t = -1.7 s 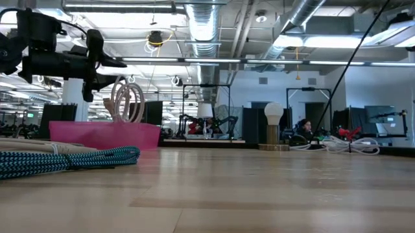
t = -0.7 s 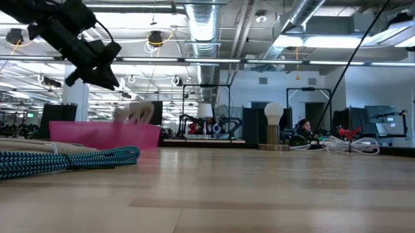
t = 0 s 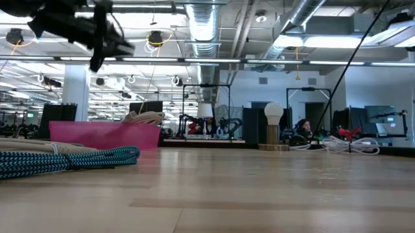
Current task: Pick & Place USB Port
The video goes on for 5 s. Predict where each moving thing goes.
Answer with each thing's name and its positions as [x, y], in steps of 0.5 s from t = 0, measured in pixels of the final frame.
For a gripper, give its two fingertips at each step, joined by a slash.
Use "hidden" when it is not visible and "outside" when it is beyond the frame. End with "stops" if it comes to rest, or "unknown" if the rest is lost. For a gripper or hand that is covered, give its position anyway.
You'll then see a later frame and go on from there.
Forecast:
robot's left gripper: [133, 53]/[134, 48] outside outside outside outside outside outside stops
robot's right gripper: outside outside outside outside outside outside outside [185, 24]/[182, 33] [153, 59]/[150, 64] [133, 102]/[130, 107] [119, 114]/[118, 117]

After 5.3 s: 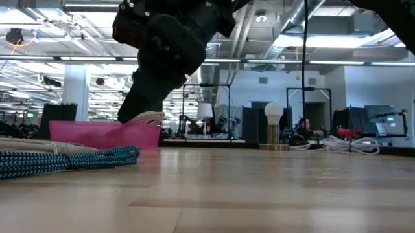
teal braided cable: [66, 162] [64, 159] [62, 155] [63, 137] [91, 66] [134, 18] [169, 7] hidden [326, 10] hidden hidden
robot's right gripper: [120, 118]/[119, 121] [115, 162]/[116, 160] [112, 160]/[112, 160] [132, 142]/[131, 142] [149, 69]/[149, 69] [185, 35]/[185, 35] [241, 6]/[241, 6] outside outside outside outside

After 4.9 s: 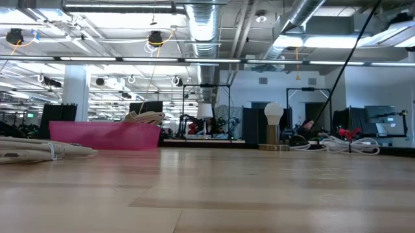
robot's left gripper: outside outside outside outside outside outside outside outside [52, 13]/[41, 6] [76, 41]/[66, 41] [85, 72]/[72, 73]
robot's right gripper: outside outside outside outside outside [229, 12]/[232, 18] [233, 1]/[236, 6] [245, 1]/[247, 6] [244, 12]/[247, 16] [244, 12]/[247, 15] [248, 16]/[251, 19]

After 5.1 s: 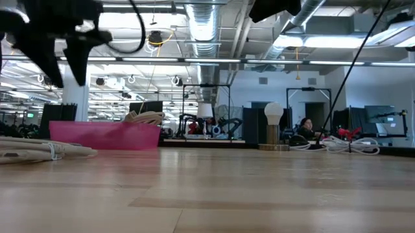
off-white coiled cable: [39, 150] [39, 150] [39, 150] [39, 148] [41, 140] [43, 132] [60, 111] [123, 52] [118, 58] [112, 91] [113, 96]
robot's left gripper: [82, 85]/[64, 87] [70, 112]/[51, 114] [69, 112]/[53, 114] [79, 125]/[64, 128] [71, 146]/[56, 150] [69, 152]/[62, 153] [83, 115]/[83, 115] [133, 47]/[133, 47] [107, 47]/[107, 47] [103, 81]/[103, 81] [104, 86]/[104, 86]
robot's right gripper: [249, 17]/[252, 21] [251, 19]/[253, 22] outside outside outside outside outside stops

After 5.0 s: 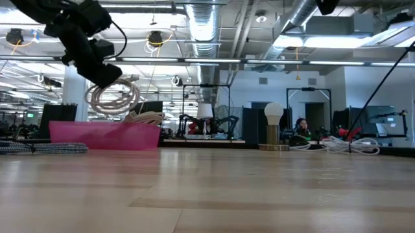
off-white coiled cable: [113, 96] [104, 117] [105, 131] stops
robot's left gripper: [104, 86]/[104, 86] [94, 108]/[94, 108] [94, 108]/[98, 110] [127, 80]/[129, 80] [117, 59]/[117, 58] [75, 92]/[74, 90] [58, 137]/[56, 135] [52, 149]/[53, 149] [95, 129]/[98, 123] [66, 123]/[67, 122] [66, 126]/[67, 127]

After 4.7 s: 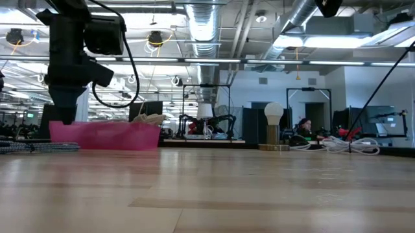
black-and-white braided cable: [36, 147] [36, 147] [37, 147] [38, 147] [60, 137] [134, 76] [182, 69] [213, 20] [215, 14] [219, 14] [213, 6]
robot's left gripper: [68, 123]/[68, 123] [65, 130]/[66, 131] [61, 143]/[68, 144] [60, 151]/[63, 152] [98, 134]/[99, 134] [159, 69]/[160, 68] [203, 57]/[203, 56] outside outside outside outside
robot's right gripper: outside outside outside outside outside outside outside [289, 14]/[289, 21] [252, 12]/[256, 27] outside/[238, 16] outside/[236, 2]

